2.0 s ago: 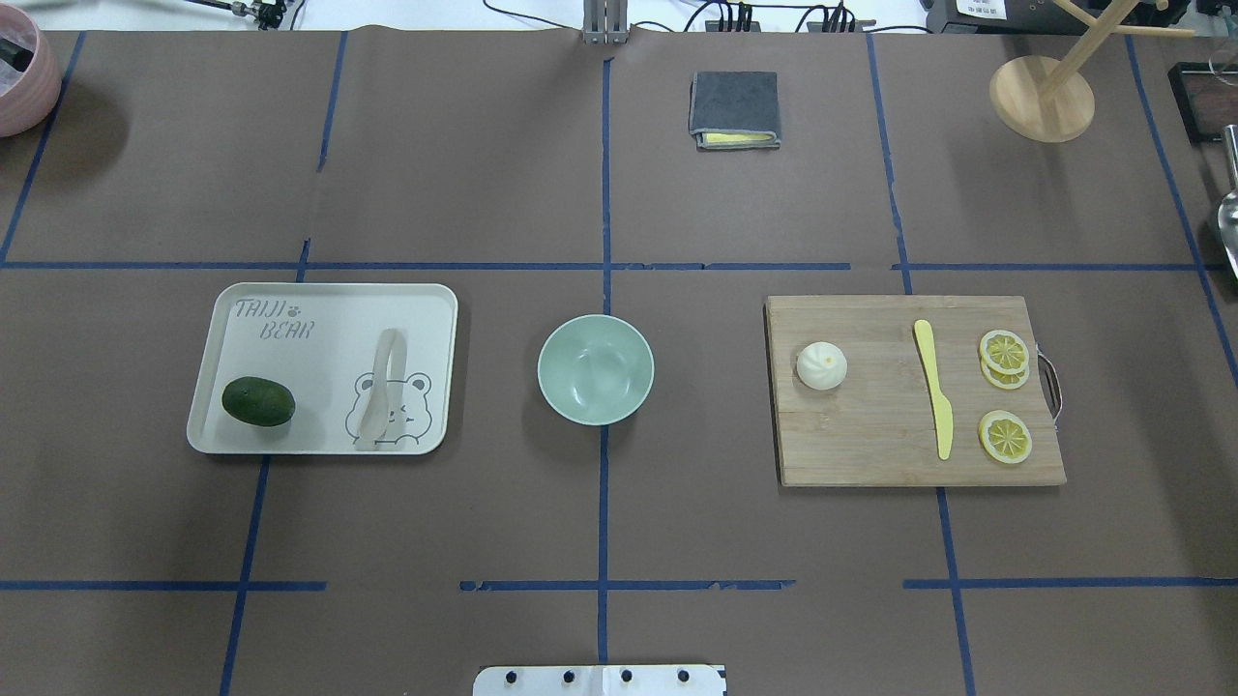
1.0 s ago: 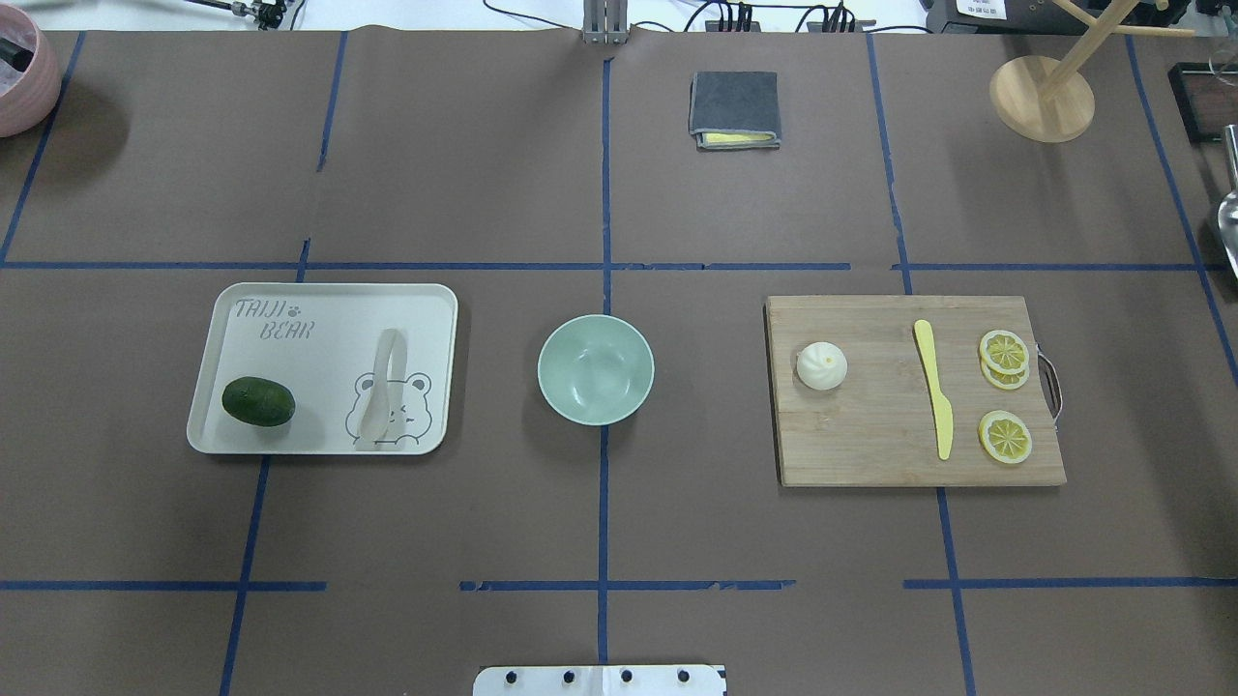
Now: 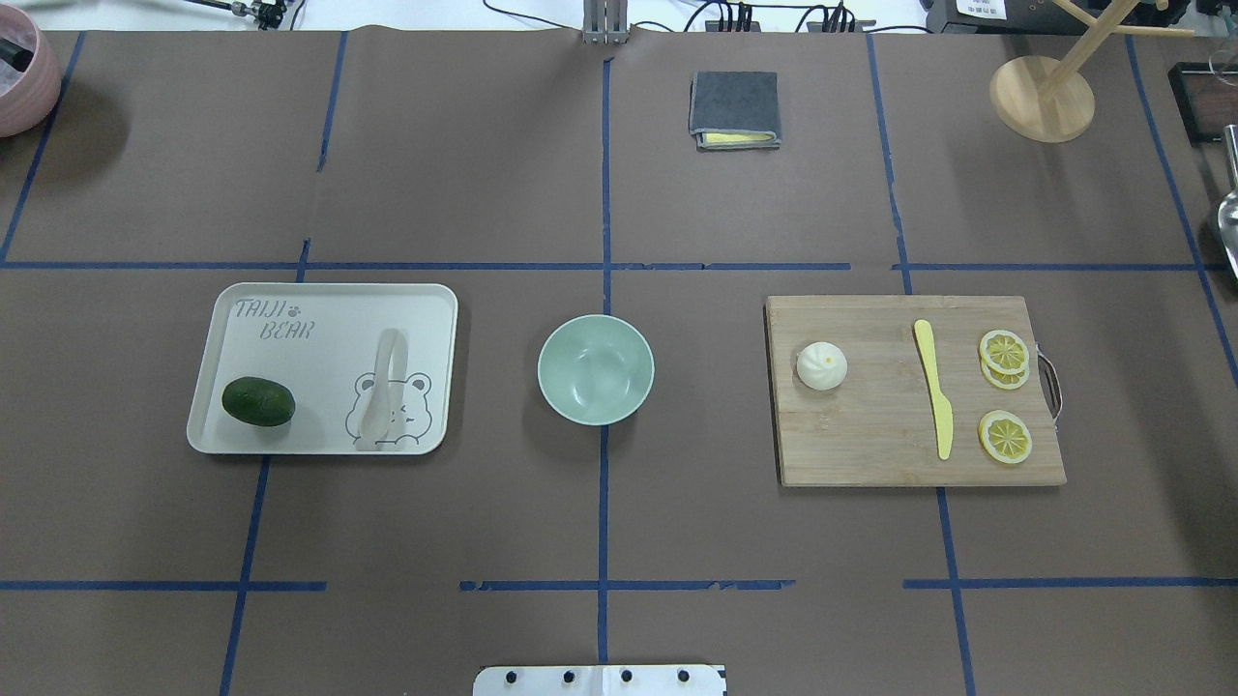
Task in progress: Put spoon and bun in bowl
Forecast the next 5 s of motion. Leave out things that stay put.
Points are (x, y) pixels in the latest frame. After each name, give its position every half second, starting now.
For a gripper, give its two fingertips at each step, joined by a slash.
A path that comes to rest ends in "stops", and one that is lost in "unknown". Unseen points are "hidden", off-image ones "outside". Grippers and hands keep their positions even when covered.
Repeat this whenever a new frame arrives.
white soup spoon: (381, 391) (381, 391) (381, 391) (381, 391) (381, 391) (381, 391) (392, 385) (432, 369) (510, 345) (570, 333) (581, 355)
robot's left gripper: outside (117, 170)/(172, 216) (243, 251)/(312, 270) (323, 336)/(391, 340) (358, 361)/(415, 364) (375, 362)/(406, 363) (387, 361)/(400, 362) (438, 340)/(451, 339) (504, 320)/(517, 315) (551, 316)/(564, 311) (562, 339)/(583, 330)

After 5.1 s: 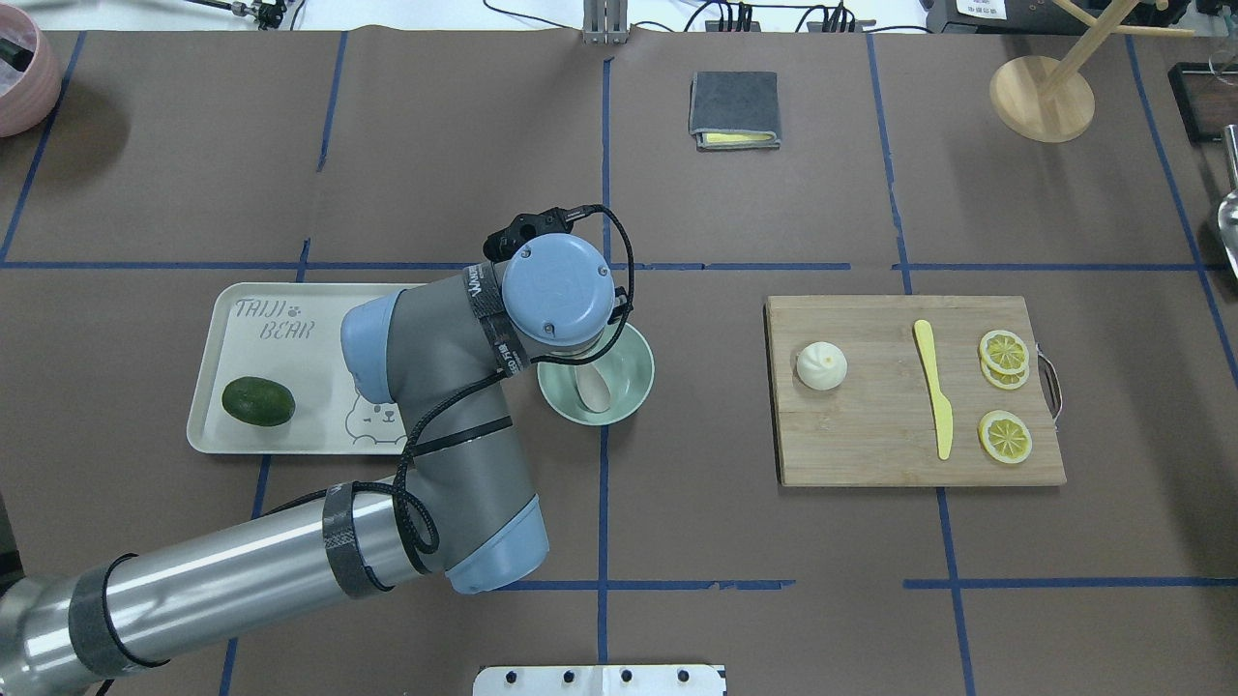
robot's left gripper: (560, 341)/(586, 330) (493, 346)/(571, 341) (356, 266)/(431, 288) (75, 178)/(141, 217) outside outside outside outside stops
robot's right gripper: outside outside outside (1096, 238)/(1163, 221) (950, 250)/(1025, 238) (857, 318)/(934, 305) (798, 351)/(864, 337) (804, 357)/(857, 346) (809, 362)/(842, 355) (817, 365)/(833, 361) (808, 357)/(812, 357)

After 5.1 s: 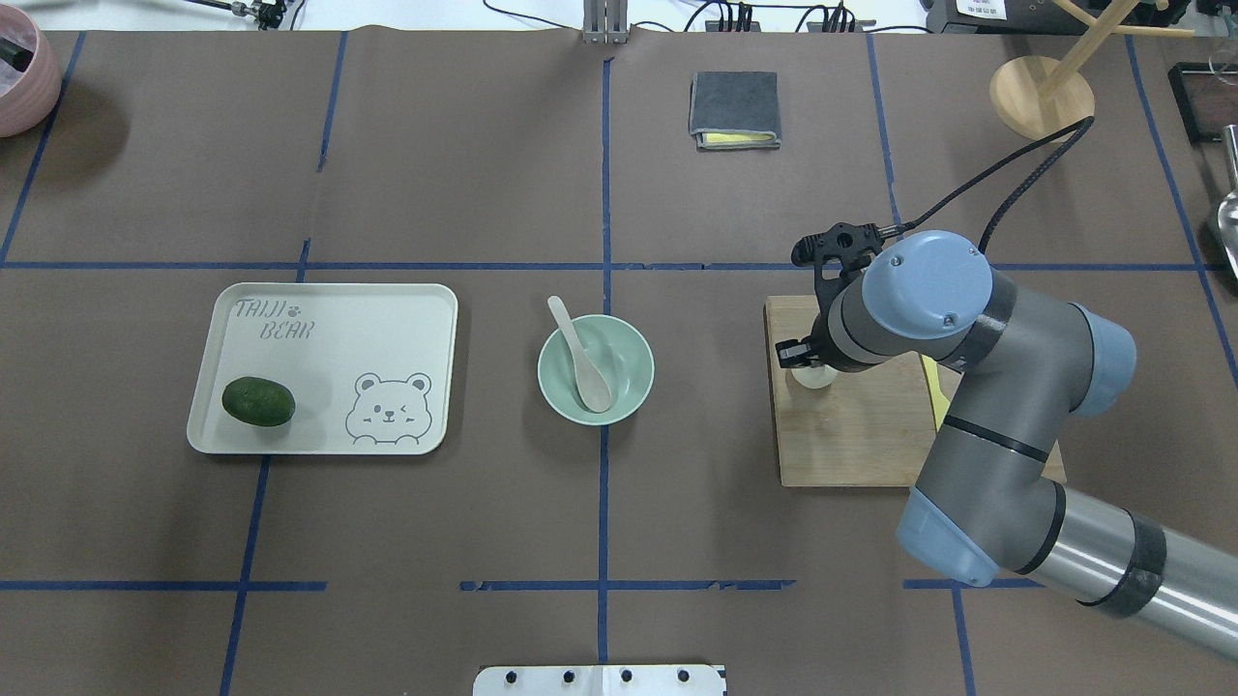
white steamed bun: (814, 363) (728, 335) (631, 313) hidden hidden (607, 365) stops
robot's right gripper: (801, 354)/(804, 353) (705, 316)/(709, 316) (603, 324)/(606, 325) (595, 361)/(602, 361) (586, 329)/(652, 326) (772, 231)/(844, 209) (1083, 177)/(1147, 146) outside outside stops

